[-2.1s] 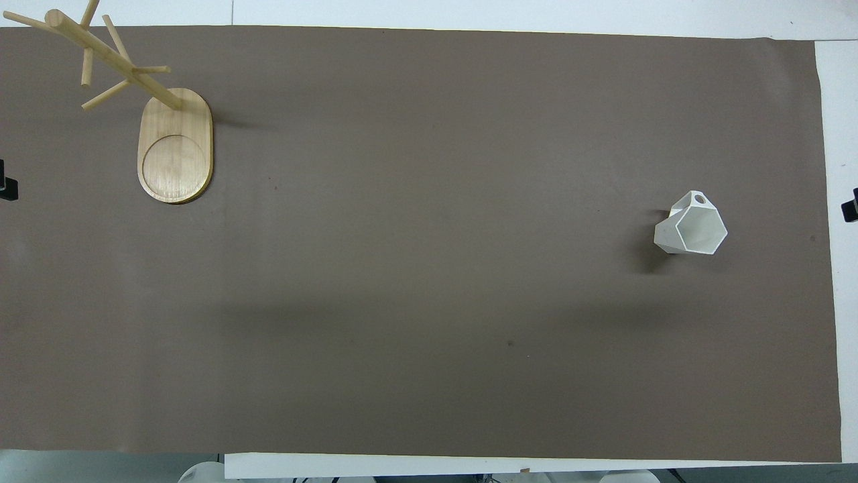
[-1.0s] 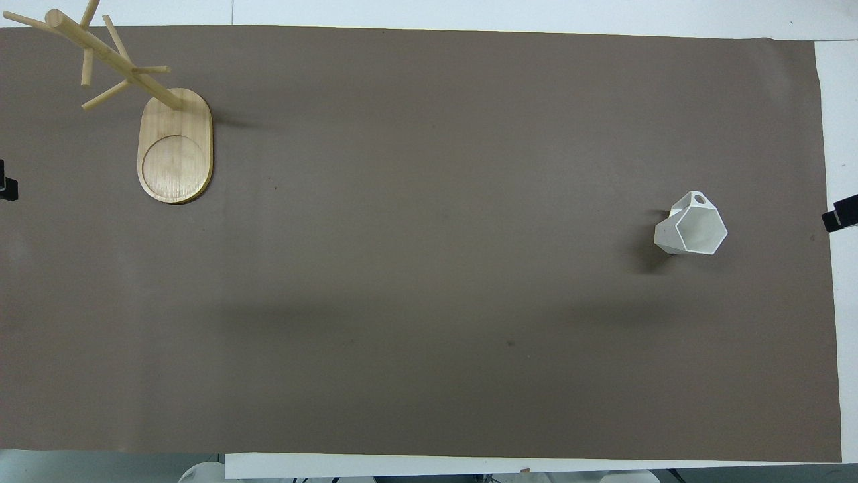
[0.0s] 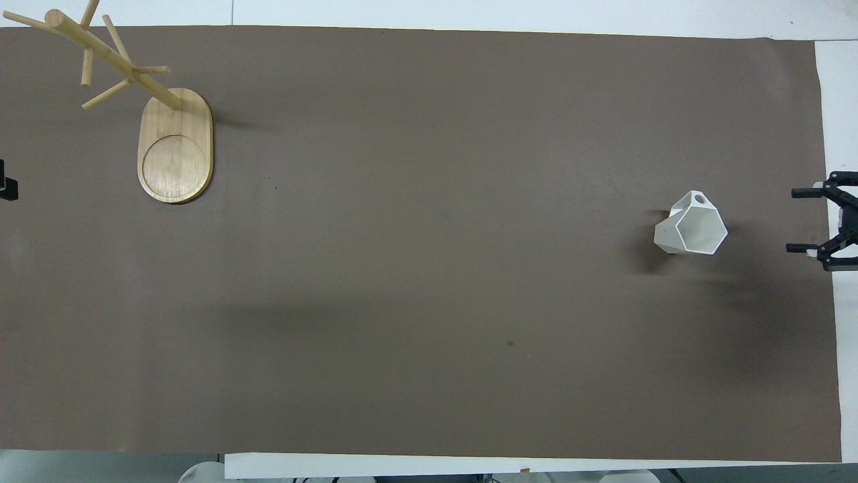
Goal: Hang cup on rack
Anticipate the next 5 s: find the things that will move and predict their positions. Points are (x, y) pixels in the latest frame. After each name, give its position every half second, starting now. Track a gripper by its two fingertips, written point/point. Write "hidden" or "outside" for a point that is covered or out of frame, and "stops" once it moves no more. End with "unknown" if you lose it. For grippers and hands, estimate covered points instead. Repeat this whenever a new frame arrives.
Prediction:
white hexagonal cup: (692, 224) (692, 224) (692, 224) (690, 224) (688, 224) (686, 221) (677, 216) (585, 173) (454, 163) (404, 169) (404, 166)
robot's left gripper: (5, 190)/outside (5, 190)/outside (5, 190)/outside (5, 190)/outside (5, 190)/outside (7, 190)/outside (6, 189)/outside (25, 177)/outside (260, 186)/(200, 228) (358, 181)/(310, 227) (377, 172)/(341, 207)
robot's right gripper: (795, 194)/(790, 245) (740, 197)/(736, 245) (718, 202)/(715, 249) (703, 205)/(702, 252) (681, 206)/(683, 253) (666, 206)/(670, 251) (655, 208)/(659, 247) (558, 159)/(562, 203) (429, 157)/(430, 201) (389, 159)/(387, 204) (389, 155)/(385, 200)

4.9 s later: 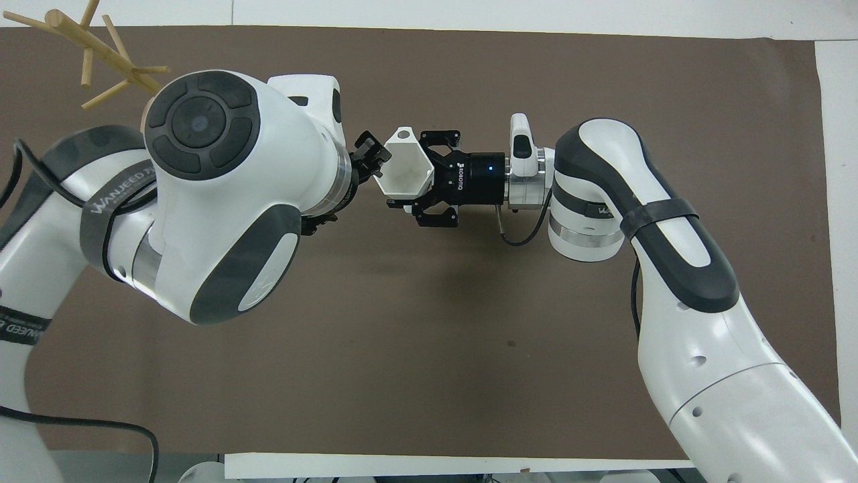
white hexagonal cup: (404, 166) (405, 165) (404, 165) (404, 162) (392, 143) (351, 110) (295, 107) (256, 127) (223, 103) (200, 86) (185, 88)
robot's left gripper: (372, 170)/(331, 211) (385, 175)/(355, 200) (379, 180)/(375, 182) (379, 180)/(376, 181) (379, 163)/(377, 164) (329, 123)/(327, 125) (272, 138)/(271, 140) (239, 160)/(239, 161) (207, 126)/(207, 128) (191, 112)/(190, 113) (177, 112)/(176, 114)
robot's right gripper: (389, 156)/(385, 200) (390, 155)/(386, 199) (388, 154)/(384, 199) (390, 151)/(385, 198) (428, 135)/(424, 188) (531, 135)/(533, 190) (632, 164)/(632, 217) (706, 162)/(693, 210) (813, 171)/(765, 204) outside/(817, 226) outside/(824, 238)

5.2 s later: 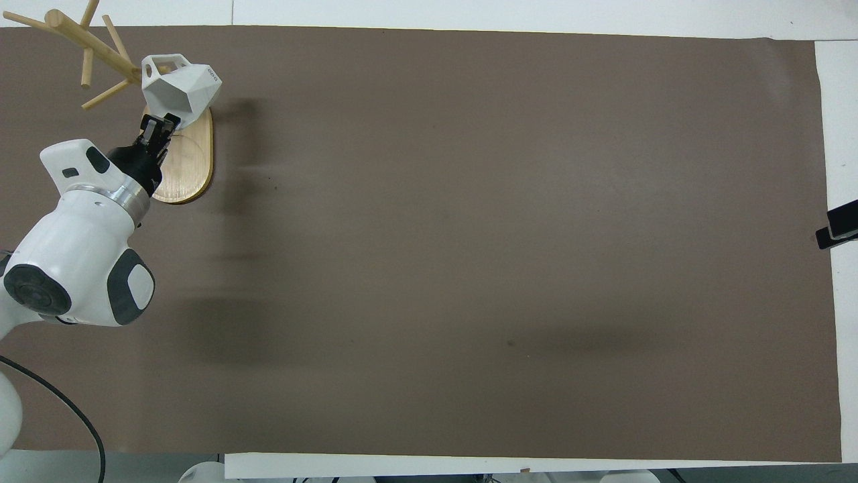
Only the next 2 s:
robot's left gripper: (170, 116)/(170, 117) (161, 107)/(153, 137) (106, 116)/(83, 169) (71, 177)/(5, 210) (53, 188)/outside

